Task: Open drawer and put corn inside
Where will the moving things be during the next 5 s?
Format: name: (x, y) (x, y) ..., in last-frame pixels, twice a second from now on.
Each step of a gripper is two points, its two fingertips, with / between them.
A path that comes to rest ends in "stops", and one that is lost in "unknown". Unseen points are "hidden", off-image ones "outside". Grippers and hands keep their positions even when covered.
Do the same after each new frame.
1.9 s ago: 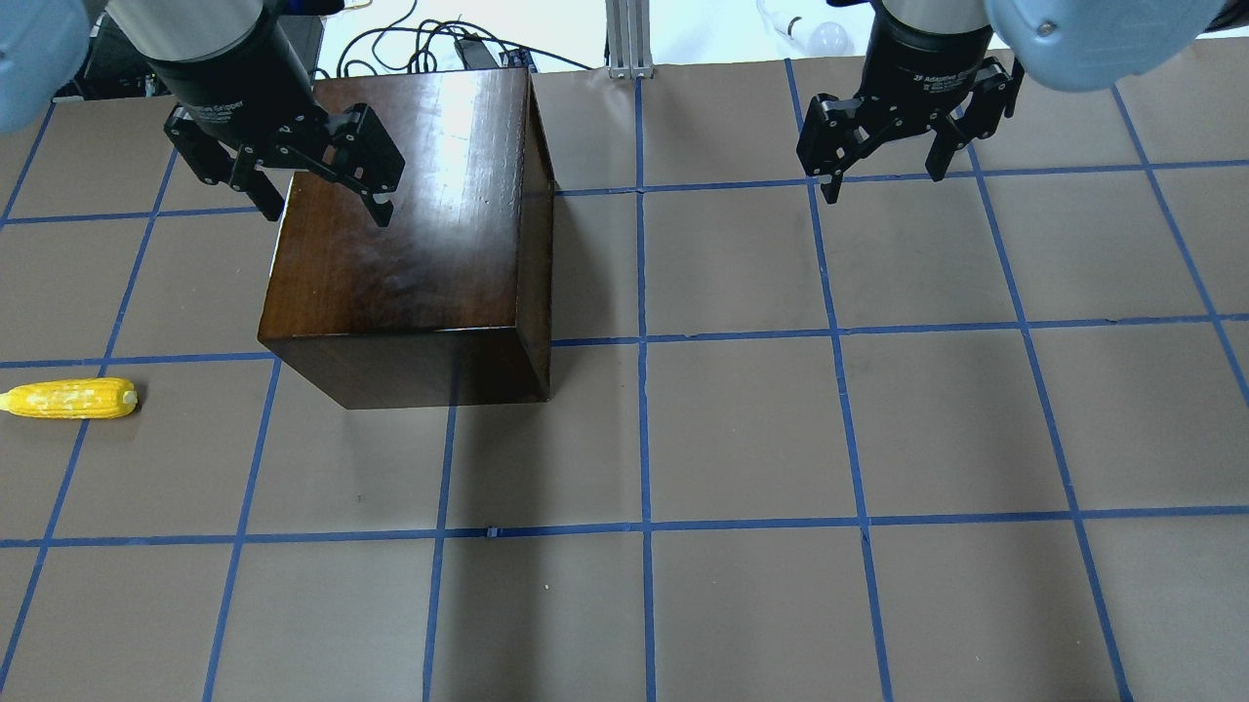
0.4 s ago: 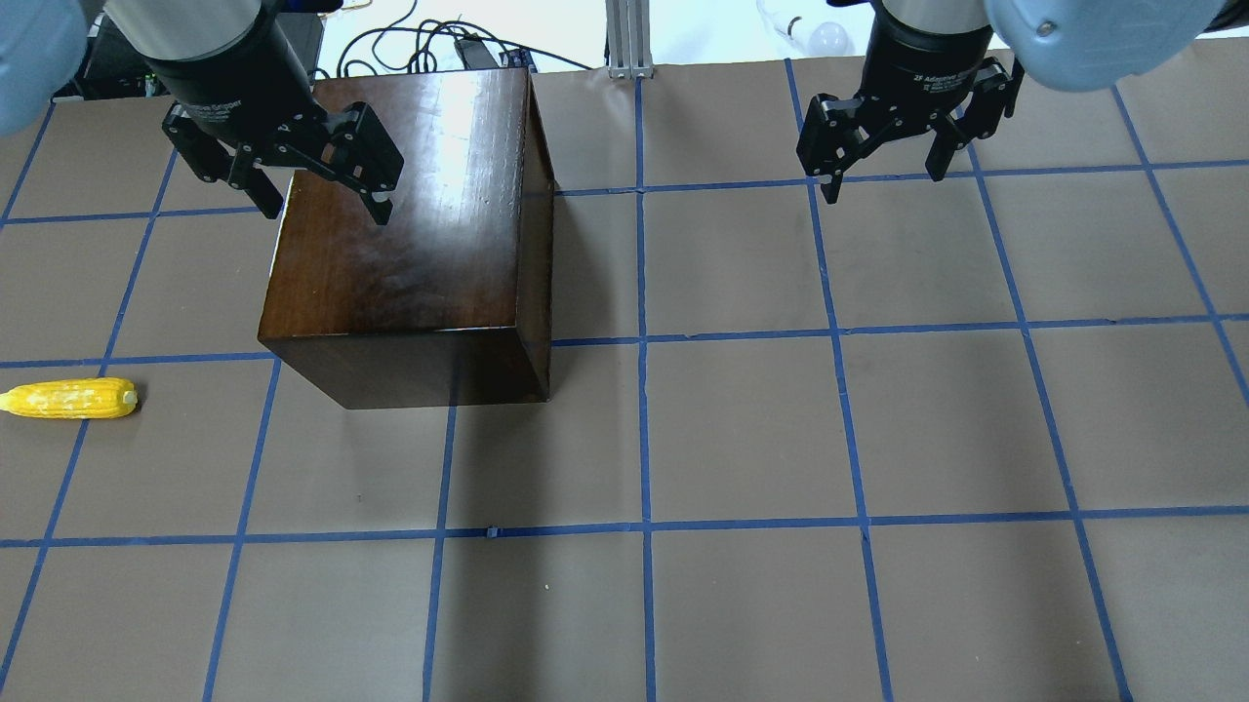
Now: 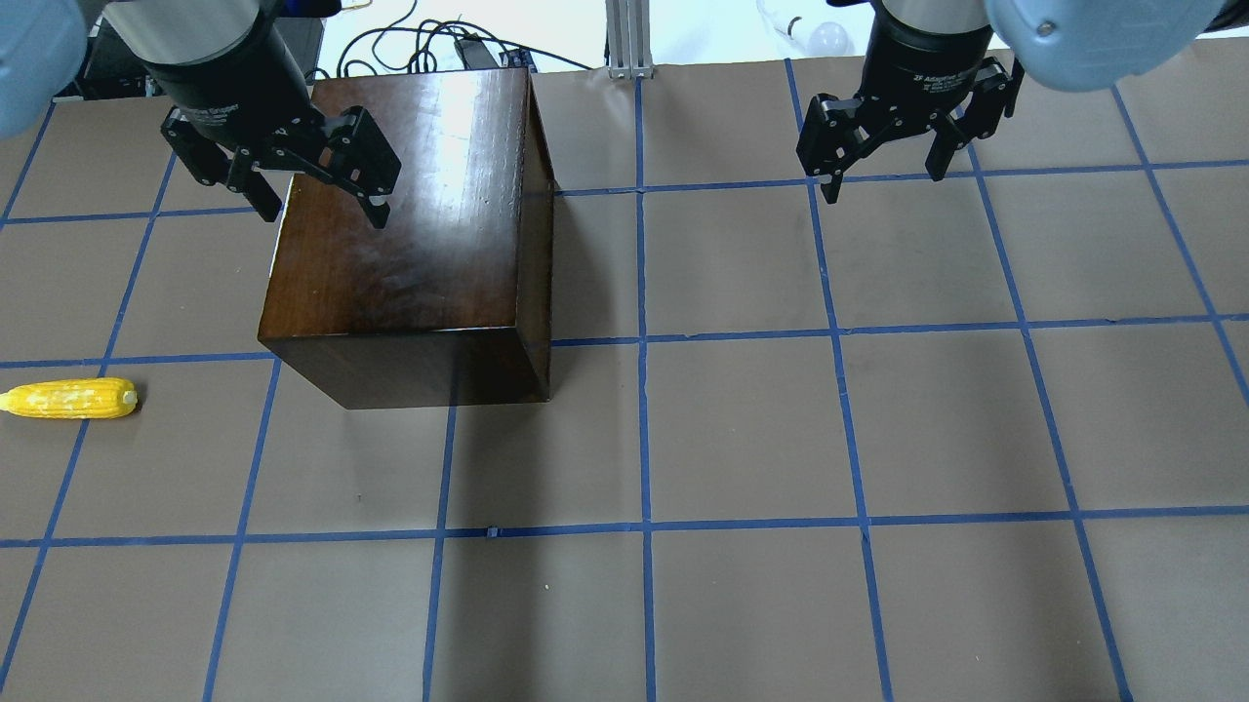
robot's left gripper: (281, 216)/(381, 221) (250, 218)/(350, 218) (185, 198)/(274, 194) (185, 207)/(251, 194) (194, 219)/(248, 205) (216, 231)/(264, 213) (230, 241)/(277, 222) (241, 252)/(288, 233) (250, 260)/(297, 240) (256, 265)/(302, 244) (261, 270)/(306, 249)

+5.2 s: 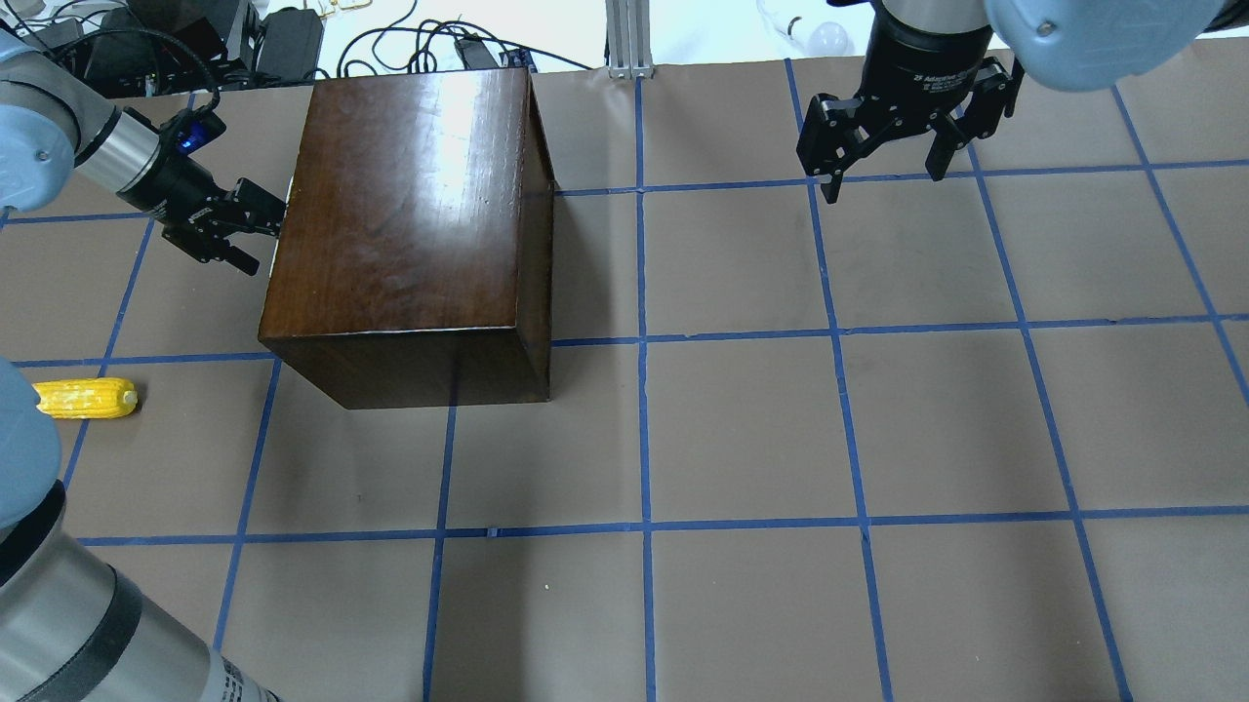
wooden drawer: hidden (360, 230) (351, 231) (339, 232) (324, 233) (305, 234) (286, 236) (274, 236) (265, 238) stops
robot's left gripper: (260, 269)/(306, 249) (255, 265)/(301, 246) (242, 263)/(290, 246) (225, 260)/(274, 244) (202, 257)/(252, 240) (193, 258)/(244, 241) (175, 259)/(225, 242) (162, 260)/(213, 242) (147, 257)/(199, 240) (132, 248)/(186, 232) (70, 245)/(132, 244)

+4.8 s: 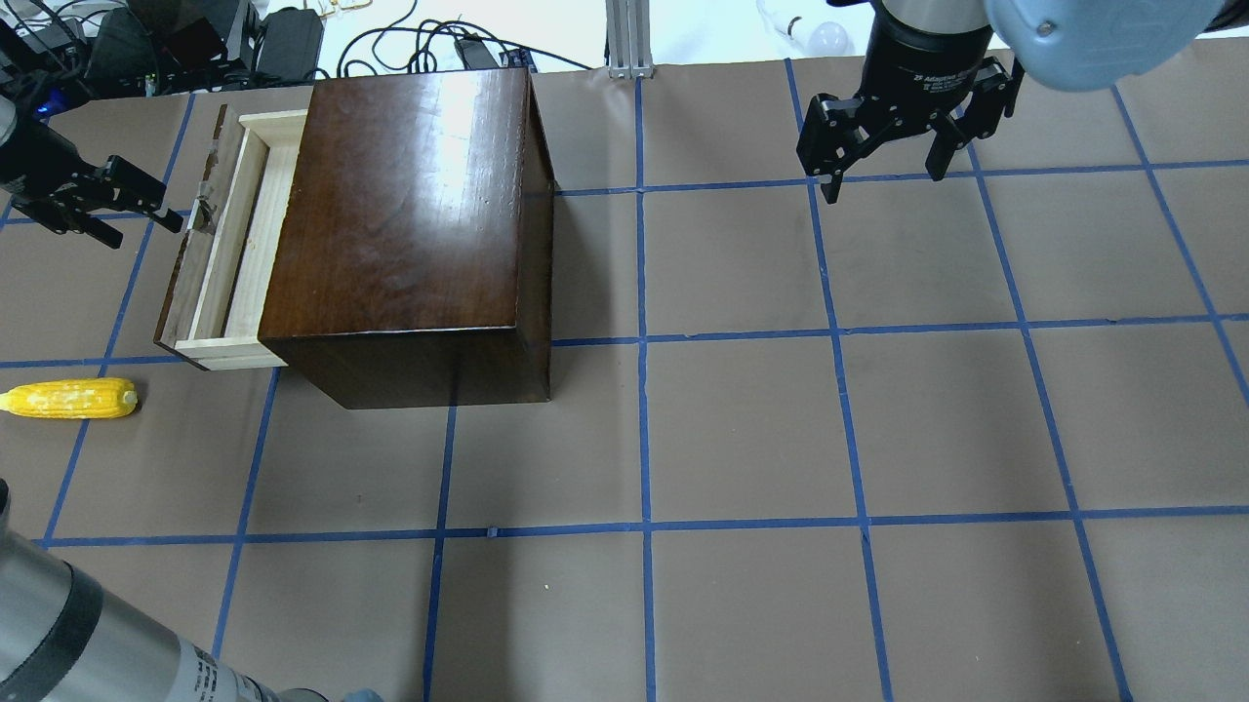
yellow corn cob: (68, 400) (68, 400) (68, 400) (68, 400) (68, 400) (68, 400) (68, 400) (69, 398) (70, 395) (48, 365) (16, 319)
robot's left gripper: (100, 242)/(159, 233) (32, 272)/(88, 288) outside/(15, 353) (18, 313)/(24, 374) (54, 332)/(35, 397) (61, 361)/(34, 424) (73, 366)/(42, 427) (84, 372)/(59, 428) (87, 381)/(74, 412) (68, 372)/(57, 400) (17, 322)/(13, 346)

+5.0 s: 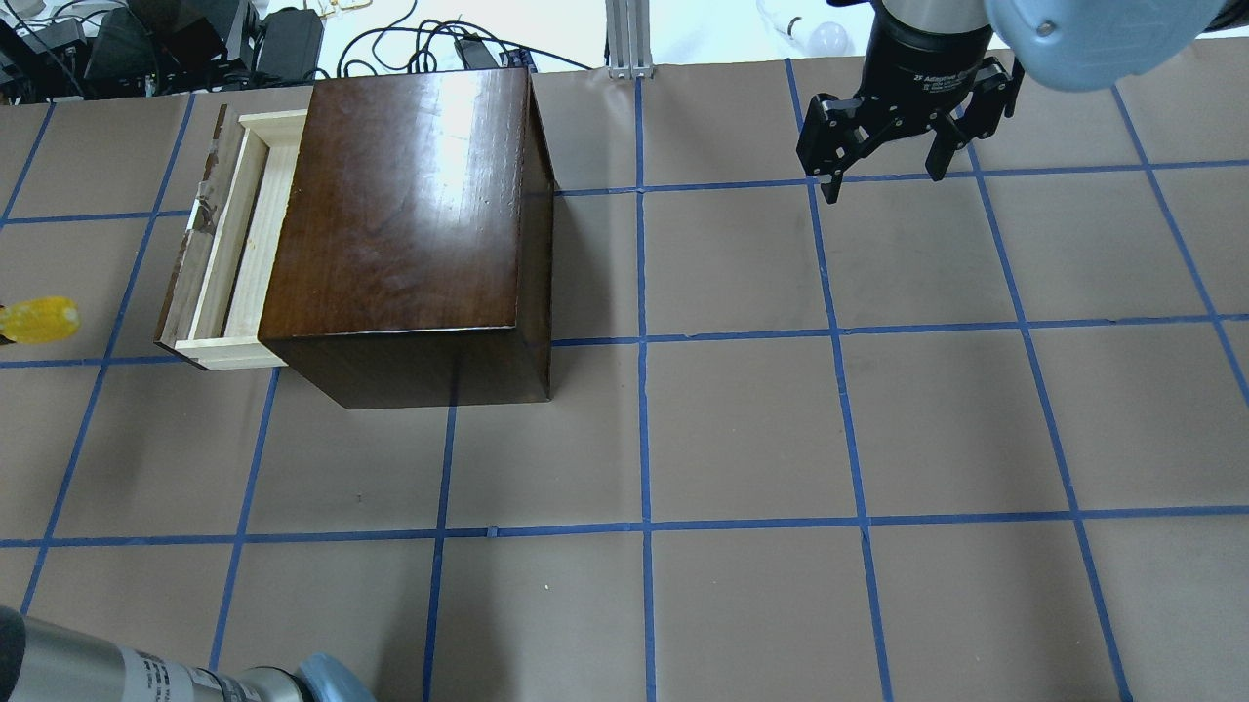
yellow corn cob: (16, 324) (14, 220) (32, 187) (98, 168) (169, 173) (197, 171) (219, 175) (239, 184) (251, 193) (255, 203) (258, 212)
robot's left gripper: (19, 325)/(15, 350) outside (47, 180)/(61, 190) (128, 167)/(147, 168) (178, 170)/(199, 168) (206, 167)/(226, 165) (243, 179)/(262, 178) (249, 184)/(267, 184) (225, 186)/(274, 184) (196, 166)/(263, 166) (217, 136)/(304, 138)

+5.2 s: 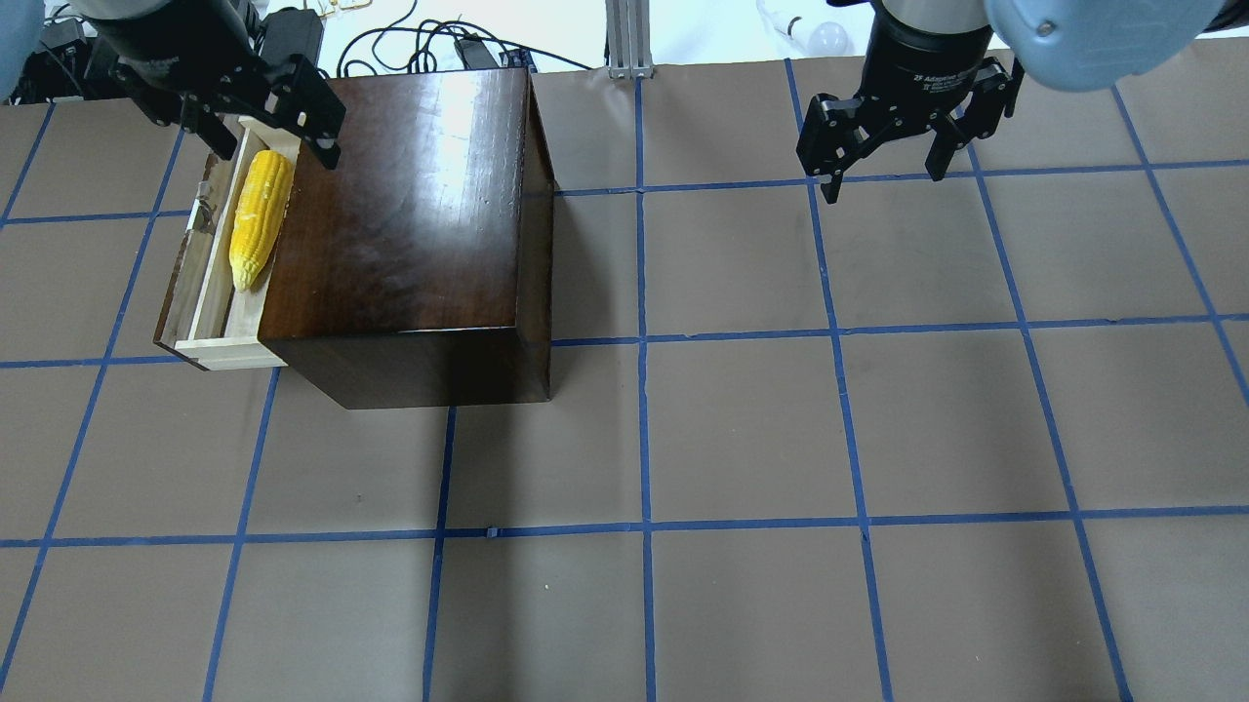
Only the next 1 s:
robot's left gripper: (235, 148)/(329, 154) (251, 213)/(348, 221) (242, 200)/(340, 210)

